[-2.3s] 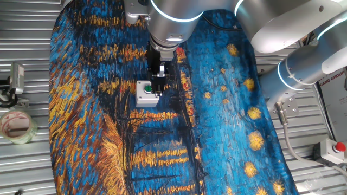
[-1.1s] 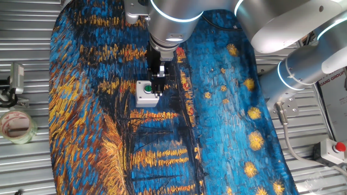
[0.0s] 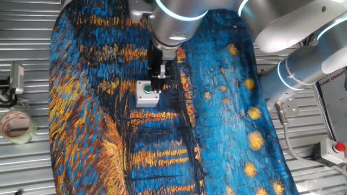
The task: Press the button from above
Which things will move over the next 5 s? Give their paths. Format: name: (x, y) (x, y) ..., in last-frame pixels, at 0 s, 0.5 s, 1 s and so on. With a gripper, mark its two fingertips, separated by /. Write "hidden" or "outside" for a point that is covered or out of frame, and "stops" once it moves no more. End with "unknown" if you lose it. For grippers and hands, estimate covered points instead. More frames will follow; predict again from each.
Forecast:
gripper: (154, 88)/(151, 64) (151, 82)/(150, 74) (151, 78)/(151, 78) (152, 78)/(152, 78) (152, 78)/(152, 78) (153, 78)/(153, 78) (152, 78)/(152, 78) (153, 81)/(153, 81) stops

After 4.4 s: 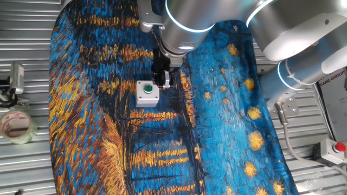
gripper: (155, 82)/(155, 82) (153, 83)/(153, 83) (153, 84)/(153, 84) (153, 85)/(153, 85) (152, 86)/(152, 86) (152, 86)/(152, 86) (152, 87)/(152, 87) (153, 87)/(153, 87) (151, 87)/(151, 87) stops

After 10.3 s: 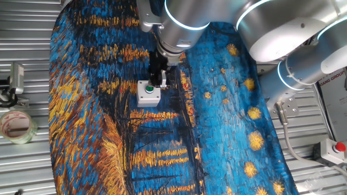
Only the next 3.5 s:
gripper: (151, 84)/(151, 84) (153, 83)/(153, 83) (155, 81)/(155, 81) (157, 78)/(157, 78) stops

